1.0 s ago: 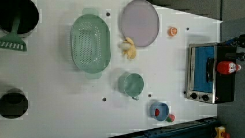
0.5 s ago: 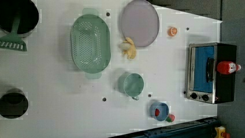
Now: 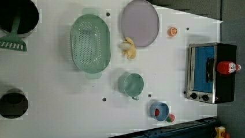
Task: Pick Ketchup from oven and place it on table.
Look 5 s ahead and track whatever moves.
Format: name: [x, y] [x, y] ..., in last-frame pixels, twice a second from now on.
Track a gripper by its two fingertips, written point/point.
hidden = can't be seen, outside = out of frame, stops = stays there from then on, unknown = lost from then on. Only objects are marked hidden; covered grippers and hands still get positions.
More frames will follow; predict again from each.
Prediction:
red ketchup bottle: [228, 67] [228, 67] [228, 67] [228, 67] [232, 68] [236, 68] [236, 61] [234, 48] [202, 52] [177, 63] [166, 70]
black two-finger gripper: outside outside [242, 61]/[241, 79] [236, 62]/[235, 78] [238, 62]/[238, 76] [240, 63]/[240, 75] [236, 56]/[238, 64] [227, 43]/[232, 47] [192, 50]/[198, 52] [167, 61]/[173, 64] [158, 68]/[163, 70]

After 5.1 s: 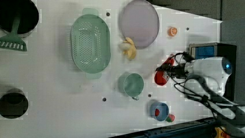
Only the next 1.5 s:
red ketchup bottle: [164, 72] [159, 77] stops
black two-finger gripper: [156, 69]/[161, 71] [160, 68]/[167, 74] outside outside

